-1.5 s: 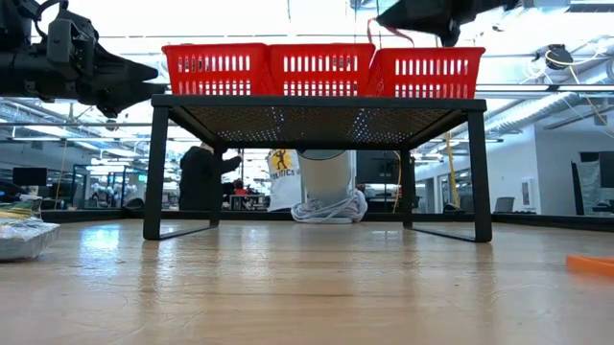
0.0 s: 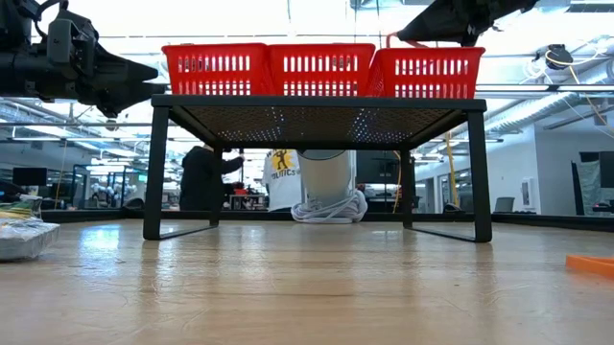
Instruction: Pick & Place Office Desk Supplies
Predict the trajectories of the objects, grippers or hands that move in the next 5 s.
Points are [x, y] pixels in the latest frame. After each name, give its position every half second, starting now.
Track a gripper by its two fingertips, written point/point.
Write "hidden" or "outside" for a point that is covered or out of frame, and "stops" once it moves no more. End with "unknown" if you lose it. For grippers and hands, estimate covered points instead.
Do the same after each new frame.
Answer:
robot's right gripper: [402, 40]/[402, 41] [401, 38]/[404, 45] outside outside outside outside outside outside outside outside [612, 98]/[612, 98]

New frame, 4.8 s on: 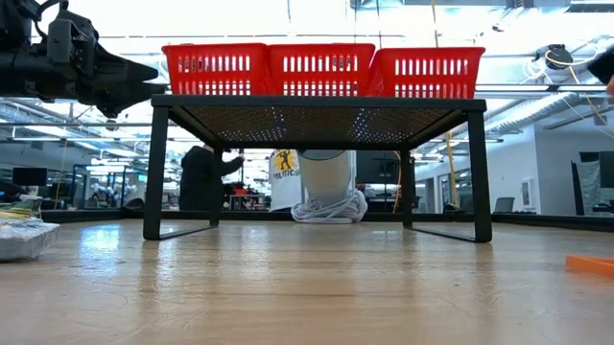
orange rubber band: [611, 87] [595, 40] hidden hidden [405, 34] [398, 49] [404, 45] [404, 57] [401, 50] [423, 26] [424, 29]
robot's right gripper: outside [594, 46]/[594, 46] outside outside [404, 28]/[404, 28] [401, 52]/[401, 52] [402, 46]/[402, 46] [406, 67]/[406, 67] [406, 56]/[406, 56] [417, 26]/[417, 26] [436, 30]/[436, 30]

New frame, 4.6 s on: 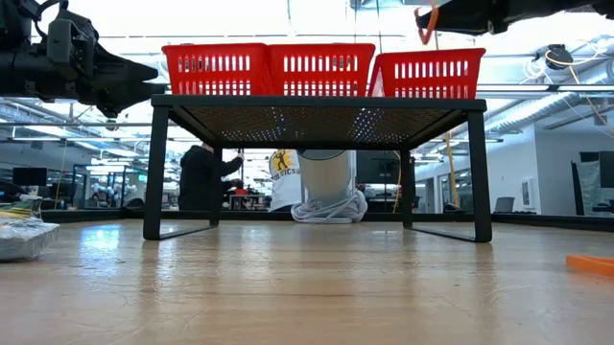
orange rubber band: [426, 23] [424, 30] [422, 37] [420, 41] [421, 46] [427, 47] hidden hidden hidden hidden hidden
robot's right gripper: [421, 27]/[421, 27] [434, 33]/[434, 33] [414, 59]/[414, 60] [422, 32]/[420, 47] [422, 56]/[422, 67] [418, 55]/[417, 67] [430, 57]/[432, 62] [476, 100]/[475, 104] [448, 102]/[447, 106] [462, 97]/[459, 102] outside/[505, 19]

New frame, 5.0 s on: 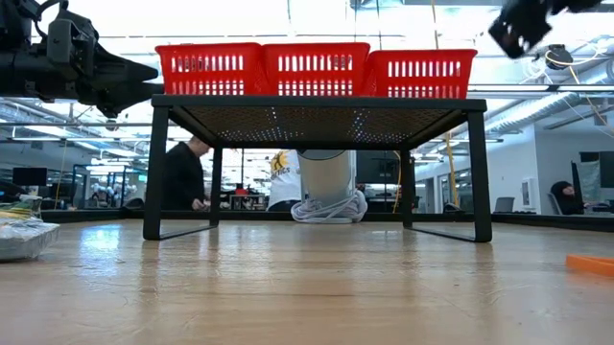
orange rubber band: hidden hidden hidden hidden hidden hidden hidden hidden hidden [459, 32] [431, 33]
robot's right gripper: outside/[505, 19] outside outside outside outside outside outside outside outside [464, 18]/[464, 18] outside

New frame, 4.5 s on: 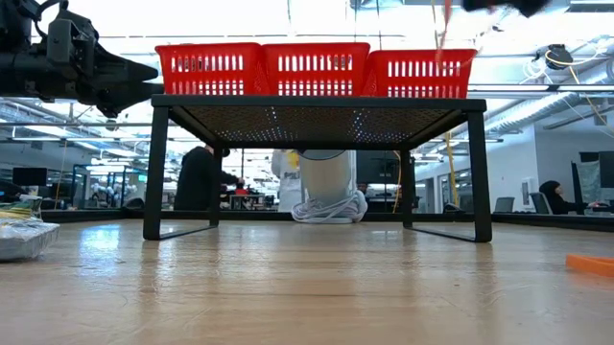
orange rubber band: [459, 32] [431, 33] [409, 36] [406, 46] [405, 52] [404, 51] [404, 58] [412, 58] hidden hidden hidden
robot's right gripper: [464, 18]/[464, 18] outside [405, 34]/[405, 34] [402, 47]/[402, 47] [400, 46]/[405, 49] [400, 45]/[406, 52] [406, 56]/[412, 68] [421, 59]/[427, 69] [416, 55]/[421, 65] [411, 1]/[409, 18] outside

